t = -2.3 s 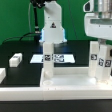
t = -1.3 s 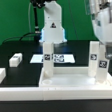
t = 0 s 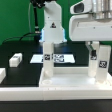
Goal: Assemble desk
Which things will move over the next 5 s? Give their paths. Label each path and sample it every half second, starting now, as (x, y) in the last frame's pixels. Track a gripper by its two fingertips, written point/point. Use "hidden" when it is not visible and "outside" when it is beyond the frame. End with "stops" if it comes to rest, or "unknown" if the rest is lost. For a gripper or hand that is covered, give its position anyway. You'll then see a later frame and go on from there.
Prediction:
white desk leg: (103, 64) (102, 64) (101, 64) (102, 65) (103, 65) (103, 65) (102, 65) (101, 65) (101, 65) (102, 65) (103, 65)
gripper: (95, 56)/outside (97, 56)/(106, 57) (98, 56)/(100, 58) (100, 55)/(101, 59) (96, 55)/(111, 58) (94, 55)/outside (97, 56)/outside (95, 56)/(104, 57) (95, 55)/(98, 57) (95, 55)/(98, 57) (92, 54)/(111, 56)

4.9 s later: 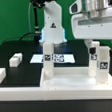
gripper: (94, 54)/(111, 56) (92, 57)/outside (93, 57)/outside (97, 57)/(107, 57) (98, 56)/(105, 58) (104, 56)/(107, 59) (100, 56)/(111, 60) (99, 57)/outside (96, 57)/outside (100, 57)/outside (97, 57)/(106, 59)

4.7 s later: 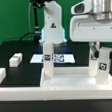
white desk leg: (104, 66) (104, 66) (103, 66) (103, 66) (103, 66) (103, 66) (102, 66) (101, 66) (103, 67) stops
gripper: (99, 57)/(110, 58) (99, 57)/(105, 59) (99, 57)/(100, 59) (97, 56)/(111, 59) (92, 58)/outside (95, 59)/outside (99, 59)/(109, 60) (99, 58)/(105, 60) (103, 58)/(105, 61) (105, 58)/(104, 61) (100, 56)/(111, 61)

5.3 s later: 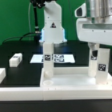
white desk leg: (103, 67) (103, 67) (103, 67) (102, 67) (101, 67) (99, 67) (98, 67) (98, 67) stops
white desk top: (74, 79) (74, 79) (74, 79) (74, 78) (73, 78) (71, 76) (71, 77) stops
gripper: (97, 56)/outside (96, 59)/outside (100, 60)/(111, 61) (102, 59)/(110, 61) (104, 60)/(107, 63) (106, 60)/(105, 63) (104, 61)/(103, 63) (109, 38)/(109, 40) (107, 37)/(108, 39) (93, 29)/(95, 28) (72, 26)/(80, 22)

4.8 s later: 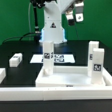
gripper: (73, 25)/(79, 21) (69, 26)/(83, 22) (41, 31)/(58, 27) (16, 31)/(36, 29) (16, 36)/(35, 34) (6, 43)/(23, 40) (7, 44)/(24, 41) (5, 51)/(20, 51) (4, 56)/(19, 55) (6, 59)/(20, 59) (10, 59)/(16, 59)

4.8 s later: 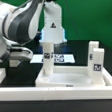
white desk leg: (16, 60) (15, 60) (19, 48) (19, 40) (15, 38) (12, 37) (16, 39) (22, 40) (29, 42) (42, 51) (43, 57)
gripper: (6, 59)/(20, 59) (10, 59)/(16, 59) (12, 55)/(18, 55) (16, 34)/(23, 34) (13, 38)/(21, 38) (7, 27)/(16, 27) (15, 32)/(24, 32) (29, 28)/(39, 28) (24, 29)/(34, 28) (37, 37)/(47, 37) (39, 44)/(49, 44)

